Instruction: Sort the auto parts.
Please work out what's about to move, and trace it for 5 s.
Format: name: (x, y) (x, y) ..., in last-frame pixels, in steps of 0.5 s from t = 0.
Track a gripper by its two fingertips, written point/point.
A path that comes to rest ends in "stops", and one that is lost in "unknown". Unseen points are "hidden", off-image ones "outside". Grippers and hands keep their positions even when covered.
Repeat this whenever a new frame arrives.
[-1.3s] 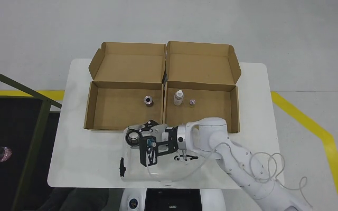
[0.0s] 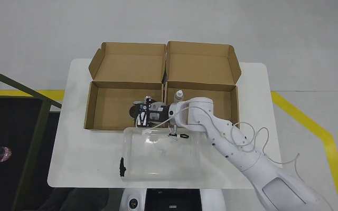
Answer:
dark metal cylindrical sleeve: (137, 112) hidden hidden hidden hidden hidden (145, 113) stops
robot's right gripper: (135, 120)/(136, 104) (139, 119)/(140, 105) (141, 120)/(143, 107) (142, 122)/(144, 107) (140, 122)/(142, 105) (132, 121)/(135, 103) (137, 127)/(140, 106) (153, 132)/(161, 105) (177, 128)/(190, 101) (202, 128)/(221, 104) (219, 133)/(248, 108)

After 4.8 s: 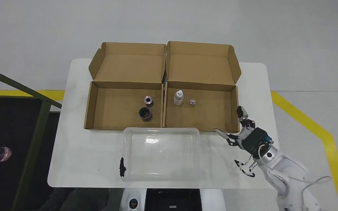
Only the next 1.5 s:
robot's right gripper: (214, 131)/(238, 107) (228, 133)/(259, 109) stops

